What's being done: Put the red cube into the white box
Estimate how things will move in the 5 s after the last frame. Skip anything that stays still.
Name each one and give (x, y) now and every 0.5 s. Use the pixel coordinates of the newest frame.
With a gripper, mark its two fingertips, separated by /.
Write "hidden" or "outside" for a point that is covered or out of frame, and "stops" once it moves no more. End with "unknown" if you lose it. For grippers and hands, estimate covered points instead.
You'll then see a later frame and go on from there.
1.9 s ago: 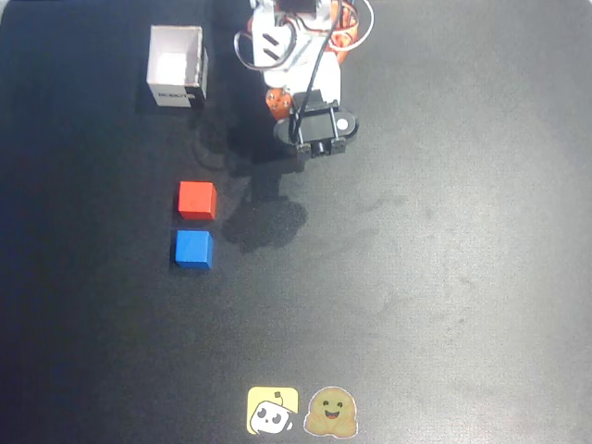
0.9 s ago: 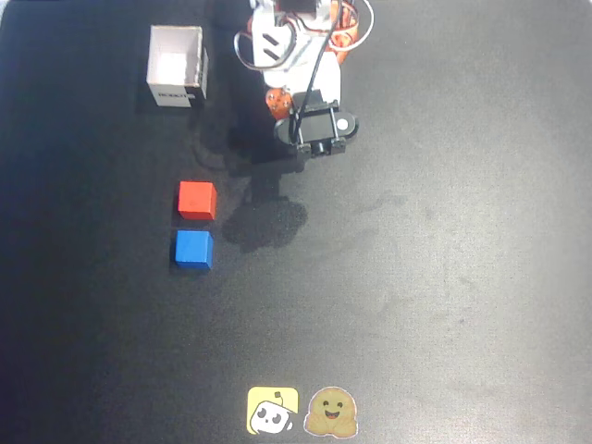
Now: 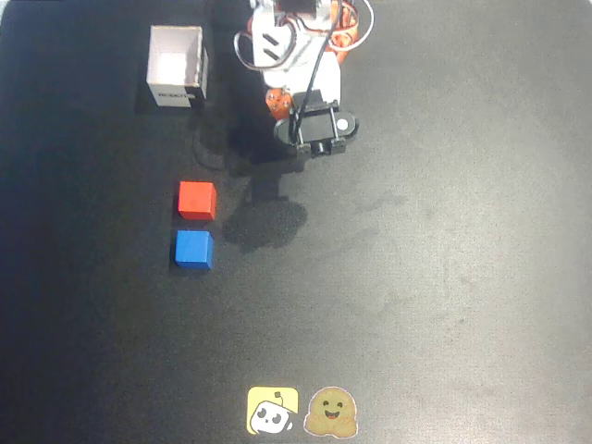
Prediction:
gripper: (305, 155)/(305, 155) (305, 155)/(305, 155) (305, 155)/(305, 155) (305, 155)/(305, 155) (305, 155)/(305, 155) (305, 155)/(305, 155) (277, 185)/(275, 185) (239, 207)/(231, 207) (206, 215)/(193, 215) (195, 208)/(176, 207) (205, 196)/(178, 194)

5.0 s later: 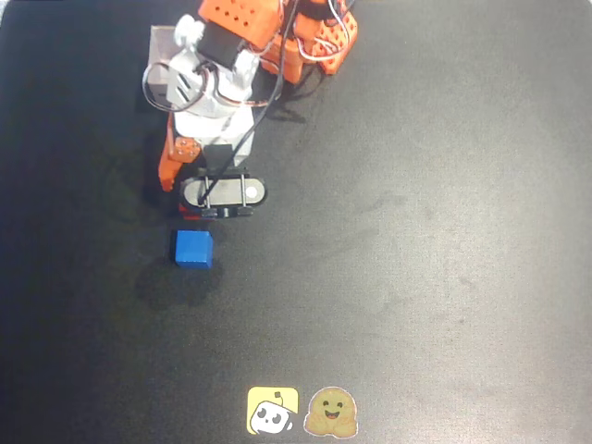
red cube: (197, 200) (197, 200) (197, 199) (198, 196) (198, 194) (188, 175) (163, 130) hidden (176, 49) (175, 49) (173, 40)
gripper: (205, 196)/(178, 194) (216, 190)/(181, 189) (224, 195)/(189, 195) (221, 207)/(187, 206) (215, 211)/(194, 211) (201, 199)/(182, 197) (174, 160)/(154, 154) (163, 111)/(143, 102) (180, 79)/(162, 68) (178, 66)/(162, 54) (177, 65)/(162, 51)

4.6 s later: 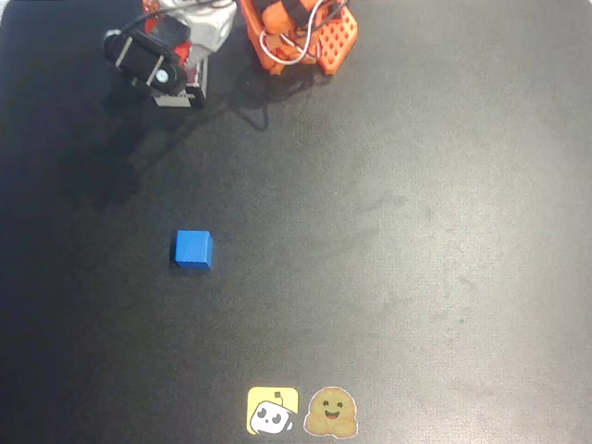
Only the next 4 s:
red cube: (175, 49) (172, 38) (170, 26) (174, 45) (174, 65) hidden (174, 69) stops
gripper: (181, 68)/(164, 55) (178, 64)/(163, 51) (170, 46)/(156, 31) (172, 53)/(156, 35) (175, 59)/(168, 51) (159, 83)/(159, 83) (248, 178)/(248, 178) (301, 175)/(301, 175) (306, 156)/(306, 156)

